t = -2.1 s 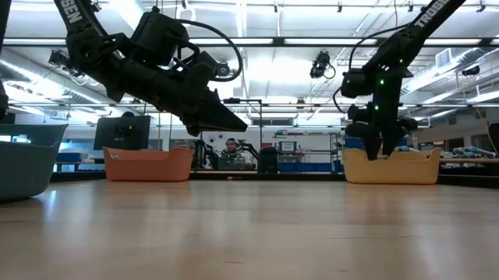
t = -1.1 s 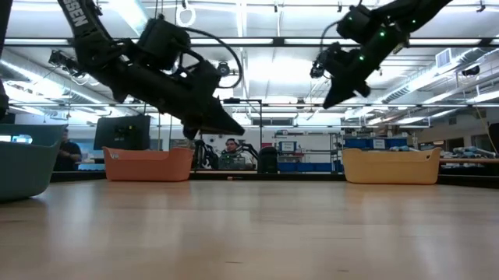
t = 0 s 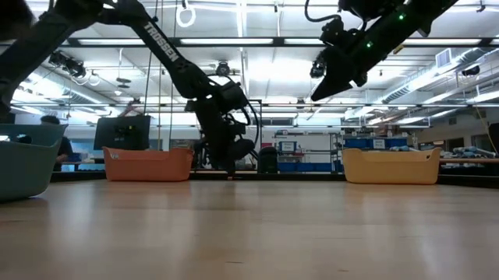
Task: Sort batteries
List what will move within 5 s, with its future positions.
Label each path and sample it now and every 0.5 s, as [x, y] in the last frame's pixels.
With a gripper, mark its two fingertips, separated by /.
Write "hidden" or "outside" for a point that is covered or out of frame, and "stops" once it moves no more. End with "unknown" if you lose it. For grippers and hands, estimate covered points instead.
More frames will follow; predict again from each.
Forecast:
black and copper battery: [235, 178] [235, 178] [235, 178] [233, 178] [231, 179] [228, 179] [225, 179] [222, 180] [222, 180] [222, 180] [220, 175]
robot's left gripper: [231, 173]/[231, 173] [228, 175]/[228, 175] [226, 177]/[226, 177] [226, 178]/[227, 178] [230, 171]/[230, 171] [222, 180]/[222, 180] [222, 166]/[222, 166] [223, 169]/[225, 171] [219, 183]/[222, 185] [218, 186]/[219, 187] [215, 182]/[216, 182]

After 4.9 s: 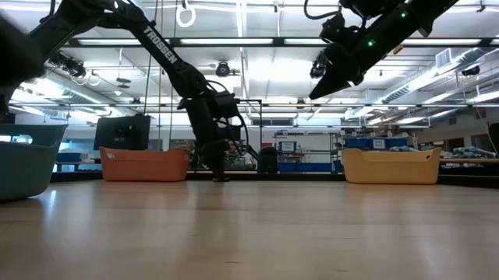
black and copper battery: [221, 180] [218, 155] [217, 140] hidden hidden hidden hidden hidden hidden hidden hidden
yellow plastic basket: [391, 166] [391, 166] [391, 166] [391, 166] [391, 166] [391, 166] [391, 166] [386, 166] [382, 166] stops
robot's left gripper: [217, 185]/[217, 185] [221, 165]/[221, 165] [201, 127]/[201, 128] [152, 148]/[153, 148] [146, 162]/[148, 162] [153, 159]/[157, 160] [180, 115]/[185, 115] [187, 104]/[189, 102] [187, 107]/[189, 105] [187, 107]/[189, 105] [194, 92]/[196, 91]
robot's right gripper: [310, 97]/[311, 97] [311, 108]/[311, 108] [315, 117]/[315, 117] [315, 115]/[315, 115] [312, 112]/[313, 112] [315, 117]/[316, 117] [351, 137]/[352, 137] [365, 148]/[366, 148] [345, 167]/[345, 167] [334, 142]/[334, 142] [320, 102]/[321, 102]

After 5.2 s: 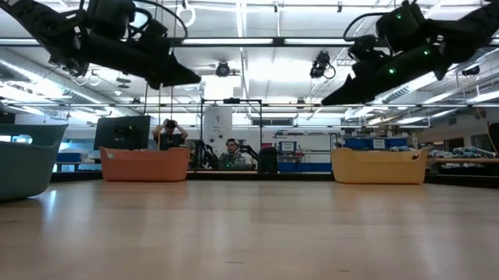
robot's left gripper: [198, 84]/[200, 82] [204, 68]/[205, 66] [205, 65]/[205, 63] [207, 54]/[207, 53] [196, 43]/[196, 43] [160, 55]/[159, 55] [138, 59]/[138, 58] [135, 65]/[135, 65] [133, 70]/[133, 70] [137, 86]/[137, 85] [137, 86]/[137, 86]
robot's right gripper: [321, 103]/[321, 103] [337, 108]/[337, 108] [356, 107]/[355, 108] [361, 105]/[361, 105] [372, 104]/[372, 104] [382, 97]/[382, 97] [384, 87]/[384, 87] [383, 89]/[383, 89] [381, 87]/[381, 87] [378, 94]/[377, 94] [376, 102]/[376, 103]

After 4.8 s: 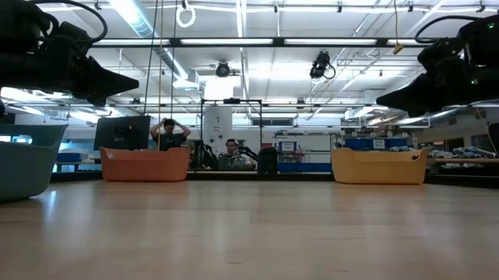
robot's left gripper: [137, 86]/[137, 86] [138, 79]/[138, 79] [138, 73]/[138, 73] [138, 73]/[138, 73] [138, 73]/[138, 73] [136, 69]/[136, 69] [134, 66]/[134, 66] stops

